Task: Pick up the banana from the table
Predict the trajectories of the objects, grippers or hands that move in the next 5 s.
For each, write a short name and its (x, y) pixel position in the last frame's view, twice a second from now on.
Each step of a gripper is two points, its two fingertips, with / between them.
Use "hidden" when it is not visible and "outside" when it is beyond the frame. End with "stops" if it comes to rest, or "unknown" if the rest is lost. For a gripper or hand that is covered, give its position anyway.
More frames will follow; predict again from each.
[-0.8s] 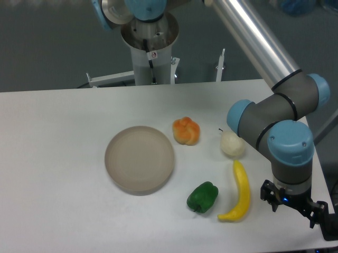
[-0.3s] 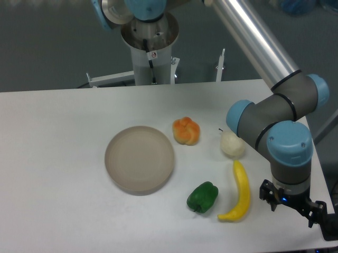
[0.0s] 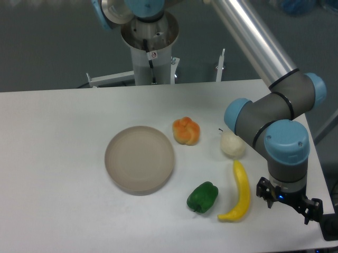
yellow banana: (241, 194) (241, 194) (241, 194) (241, 194) (241, 194) (241, 194) (243, 193) (251, 193) (256, 190) (257, 180) (258, 170)
gripper: (306, 220)/(272, 205) (299, 206)/(265, 194) (280, 189)/(250, 180) (269, 192)/(239, 187) (260, 194)/(231, 188) (253, 195)/(234, 191) (250, 195)/(240, 193) (260, 196)/(250, 194) (269, 194)/(257, 191) (265, 179)/(253, 175) (272, 171)/(260, 167)

